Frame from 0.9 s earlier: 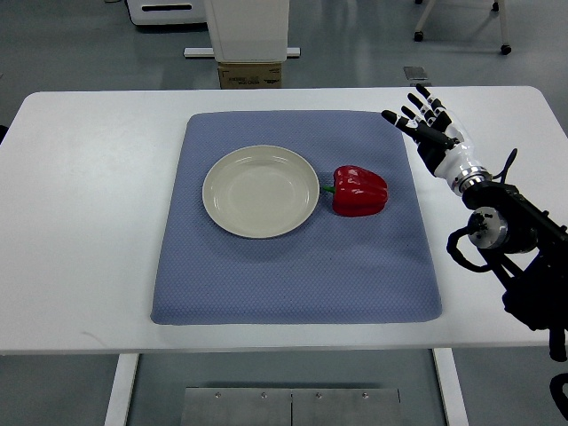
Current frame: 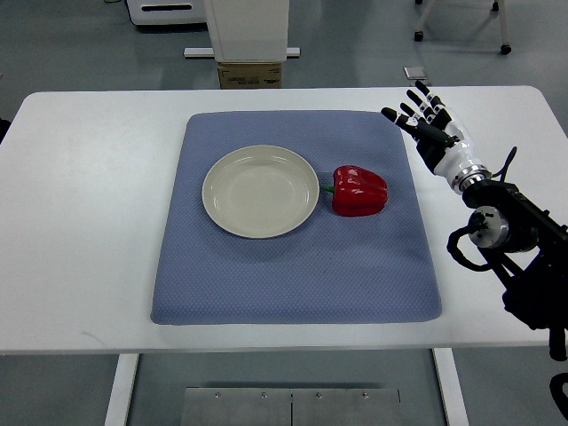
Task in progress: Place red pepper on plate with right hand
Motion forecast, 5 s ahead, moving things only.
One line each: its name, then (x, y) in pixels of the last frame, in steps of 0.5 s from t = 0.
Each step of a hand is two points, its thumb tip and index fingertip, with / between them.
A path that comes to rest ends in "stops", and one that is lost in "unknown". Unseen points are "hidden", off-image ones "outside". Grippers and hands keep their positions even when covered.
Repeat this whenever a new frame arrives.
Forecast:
red bell pepper: (359, 191) (359, 191) (359, 191) (359, 191) (359, 191) (359, 191) (359, 191) (359, 191) (359, 191) (358, 190) (354, 180)
right robot hand: (383, 111)/(417, 83) (383, 113)/(418, 84) (385, 108)/(420, 80) (388, 110)/(422, 82) (379, 120)/(406, 83) (351, 150)/(359, 89) (328, 194)/(312, 118) (336, 205)/(312, 132) (348, 215)/(323, 147) (355, 213)/(329, 160) (350, 200)/(330, 153)

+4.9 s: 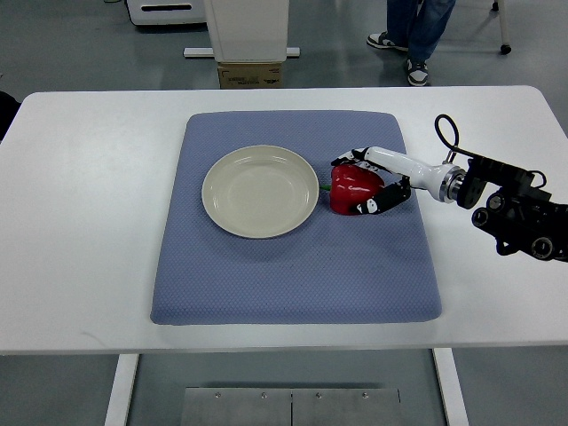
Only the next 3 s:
red bell pepper: (356, 189) (346, 142) (253, 156) (258, 179) (265, 175) (273, 180) (274, 180)
right robot hand: (352, 209)/(332, 163) (342, 164)/(323, 114) (249, 179)/(227, 128) (254, 201)/(237, 152) (257, 195)/(245, 147) (260, 197)/(251, 121) (313, 142)/(336, 77)

